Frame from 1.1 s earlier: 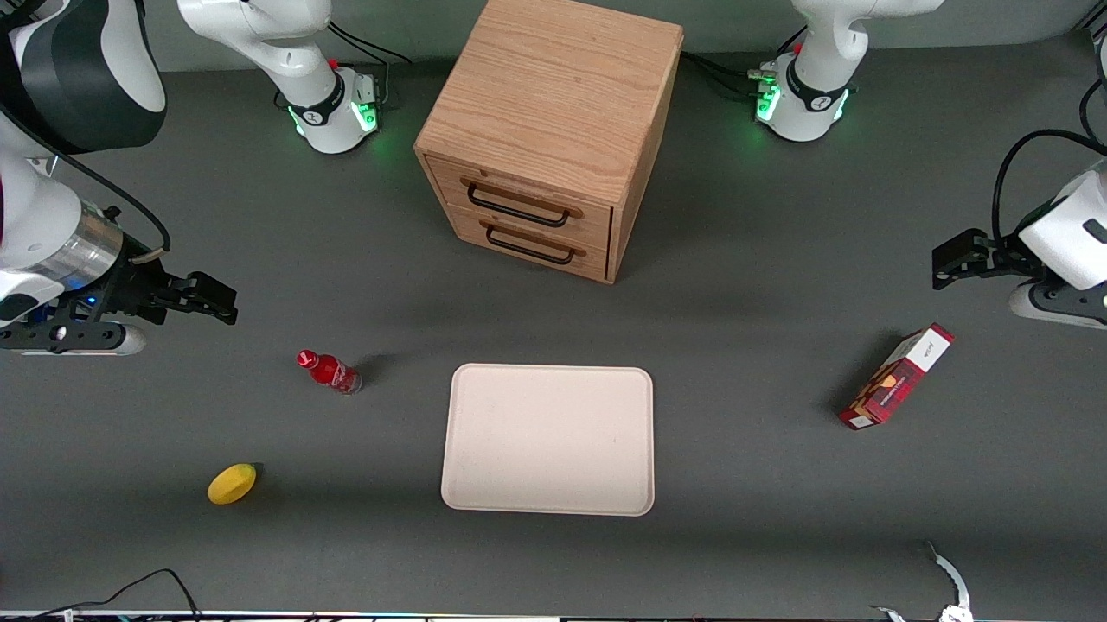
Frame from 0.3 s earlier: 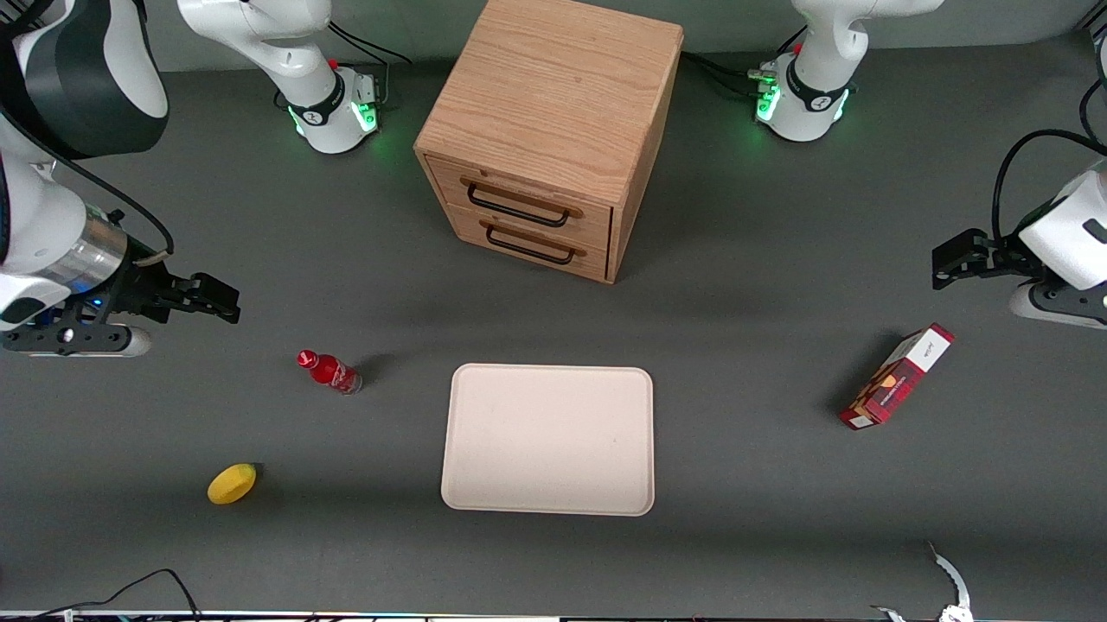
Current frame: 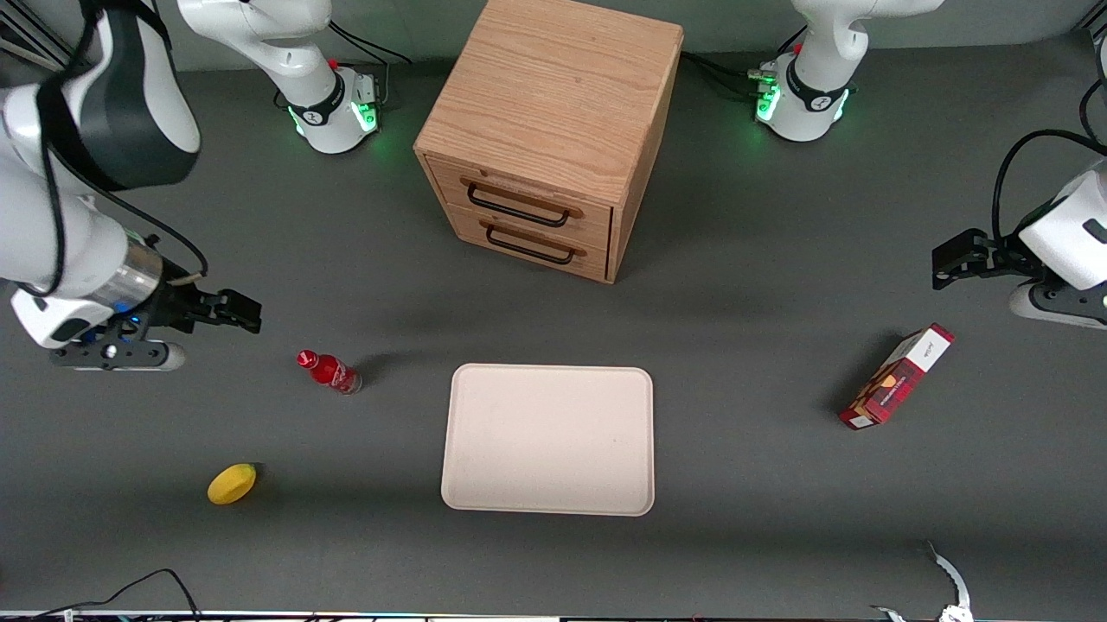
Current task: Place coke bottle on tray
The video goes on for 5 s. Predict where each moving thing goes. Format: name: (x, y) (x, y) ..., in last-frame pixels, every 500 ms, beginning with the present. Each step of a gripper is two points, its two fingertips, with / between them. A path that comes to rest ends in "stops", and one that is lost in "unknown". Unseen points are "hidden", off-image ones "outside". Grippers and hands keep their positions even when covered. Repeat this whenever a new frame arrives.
red coke bottle: (330, 371) (330, 371) (330, 371) (330, 371) (330, 373) (333, 375) (306, 376) (313, 394) (352, 423) (430, 455) (452, 468)
gripper: (194, 326)/(255, 327) (241, 353)/(295, 353) (268, 356)/(317, 355) (282, 357)/(319, 355) (296, 359)/(318, 358) (307, 358)/(323, 357) (276, 365)/(294, 364) (224, 364)/(246, 362) (313, 411)/(334, 406) (404, 447)/(422, 442) (420, 461)/(438, 457)

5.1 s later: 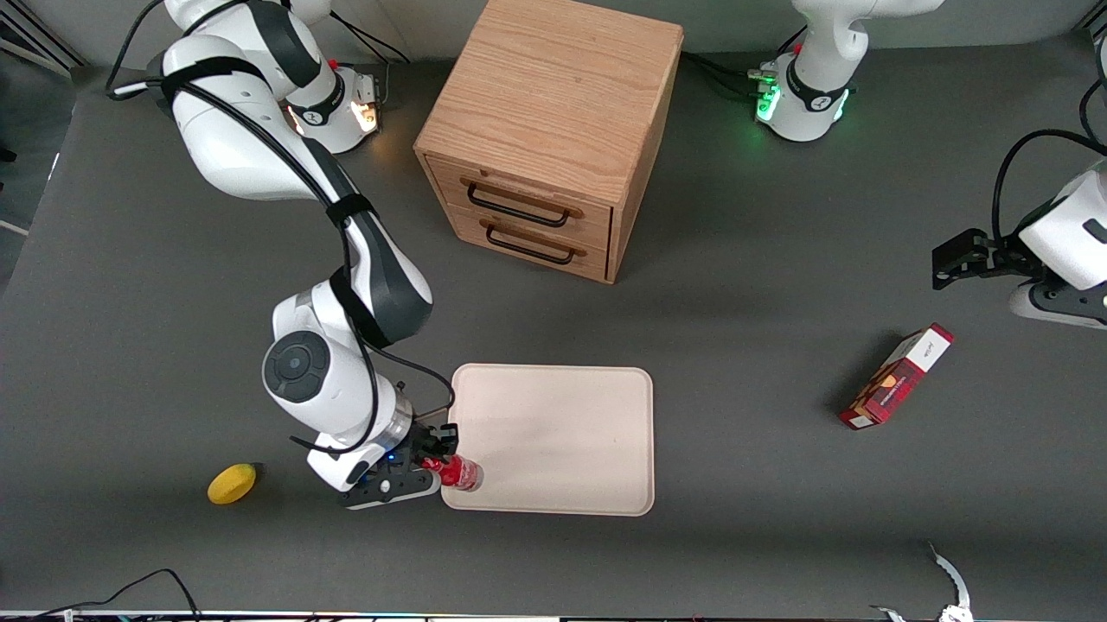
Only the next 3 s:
gripper: (427, 462)/(445, 458) (434, 464)/(452, 460) (415, 465)/(466, 456) (398, 465)/(452, 455) (275, 418)/(336, 409) (161, 355)/(224, 353) (134, 346)/(201, 345)

